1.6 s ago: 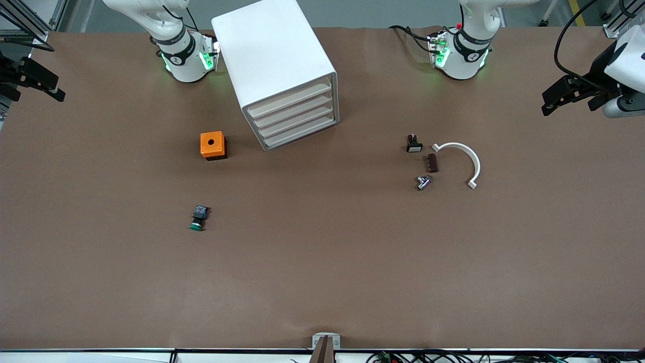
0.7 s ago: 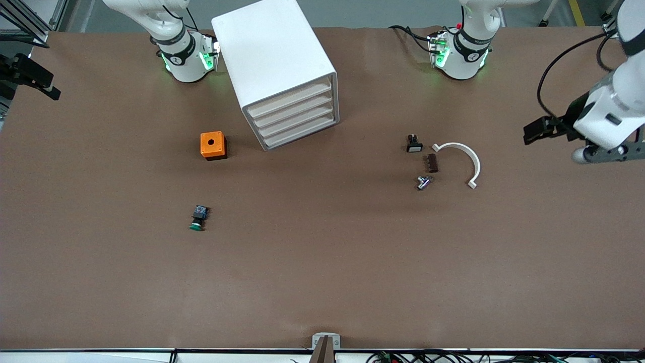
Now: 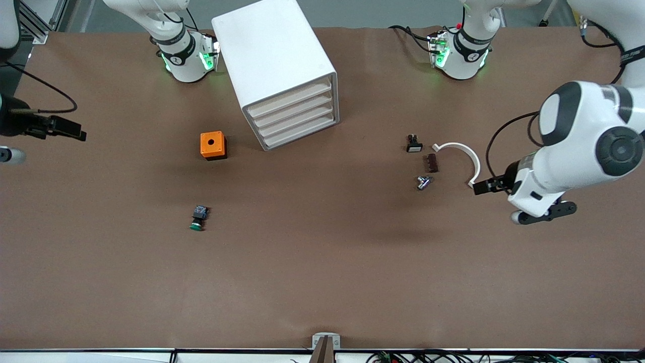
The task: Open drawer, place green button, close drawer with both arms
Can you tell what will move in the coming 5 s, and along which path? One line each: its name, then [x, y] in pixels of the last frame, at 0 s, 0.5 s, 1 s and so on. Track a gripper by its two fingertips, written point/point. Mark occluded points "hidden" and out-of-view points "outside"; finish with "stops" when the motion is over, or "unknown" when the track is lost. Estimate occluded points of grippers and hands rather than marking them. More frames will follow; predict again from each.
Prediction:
green push button: [200, 218] [200, 218] [200, 218] [200, 218] [200, 218] [200, 218] [200, 218] [199, 217] [198, 214] [218, 193] [258, 163]
white drawer: [282, 92] [282, 92] [282, 92] [282, 92] [282, 92] [282, 92] [282, 92] [284, 96] [293, 113] [301, 131] [303, 135]
robot's left gripper: [478, 190]/[510, 182] [427, 190]/[454, 174] [375, 176]/[392, 153] [344, 158]/[349, 132] [325, 143]/[321, 120] [317, 127]/[313, 114] [312, 117]/[310, 110] [311, 114]/[310, 111] [324, 138]/[323, 135] [333, 155]/[333, 152] [338, 171]/[336, 155]
robot's right gripper: [46, 135]/[83, 136] [67, 155]/[102, 160] [115, 185]/[145, 189] [144, 197]/[172, 201] [179, 205]/[205, 211] [183, 209]/[208, 214] [185, 211]/[209, 217] [195, 213]/[205, 216] [194, 211]/[204, 214] [213, 187]/[223, 193] [263, 151]/[272, 159]

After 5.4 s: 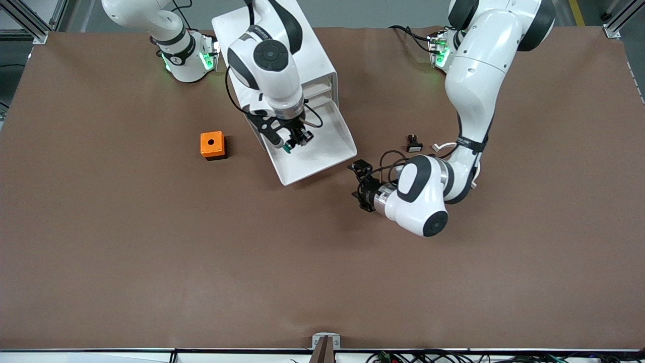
green push button: [293, 142] [316, 139] [325, 145] [326, 145] [328, 145] [330, 144] hidden hidden hidden hidden hidden
white drawer: [303, 135] [303, 135] [303, 135] [303, 135] [303, 135] [303, 134] [296, 120] [289, 105] [282, 92] stops
robot's left gripper: [352, 190]/[348, 166] [387, 218]/[384, 190] [404, 223]/[412, 193] [402, 218]/[424, 196] [365, 208]/[391, 193] [338, 197]/[363, 187] [317, 179]/[342, 172] [300, 158]/[324, 150] [286, 139]/[309, 129] [281, 132]/[305, 122] [310, 174]/[332, 159]
robot's right gripper: [294, 135]/[303, 143] [316, 133]/[323, 141] [325, 139]/[332, 147] [329, 139]/[335, 148] [322, 136]/[338, 154] [279, 155]/[307, 165] [192, 175]/[227, 176] [91, 166]/[128, 161] [36, 147]/[76, 141] [37, 144]/[77, 139] [22, 143]/[65, 139]

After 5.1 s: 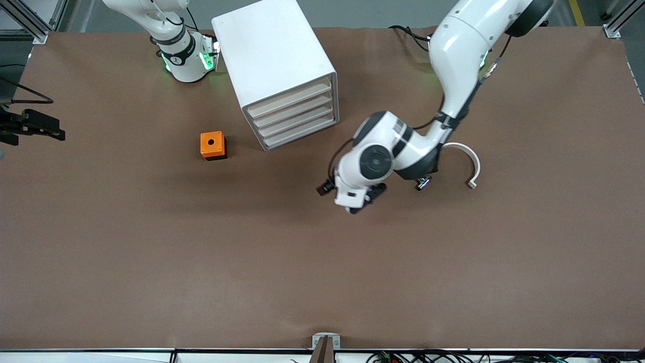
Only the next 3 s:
robot's left gripper: [323, 187]/[345, 170] [403, 217]/[424, 195] [464, 211]/[492, 193] [530, 169]/[569, 158] [549, 132]/[590, 123] [546, 122]/[588, 117] [542, 122]/[585, 119]
robot's right gripper: [20, 141]/[63, 136] [8, 117]/[53, 112] [12, 109]/[57, 107] [10, 105]/[54, 101] [1, 102]/[45, 99] [8, 99]/[52, 96] [11, 99]/[55, 96]

